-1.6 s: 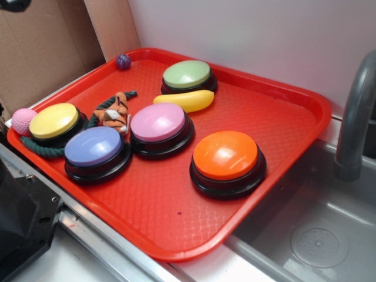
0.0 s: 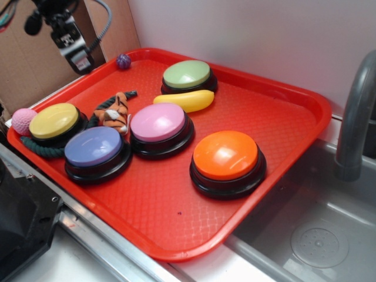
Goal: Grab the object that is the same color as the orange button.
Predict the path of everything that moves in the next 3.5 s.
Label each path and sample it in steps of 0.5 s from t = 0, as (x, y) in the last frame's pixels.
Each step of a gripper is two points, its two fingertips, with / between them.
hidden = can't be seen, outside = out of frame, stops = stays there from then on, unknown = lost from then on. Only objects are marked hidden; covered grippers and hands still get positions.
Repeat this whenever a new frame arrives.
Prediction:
orange plush tiger: (114, 114) (113, 114) (112, 114) (111, 115) (107, 115) (98, 97) (88, 67) (80, 43)
robot's right gripper: (85, 50)/(94, 70) (113, 76)/(116, 97) (122, 96)/(121, 116) (122, 106)/(122, 123) (118, 110)/(119, 121) (112, 110)/(116, 118) (101, 83)/(109, 89) (95, 19)/(108, 23)

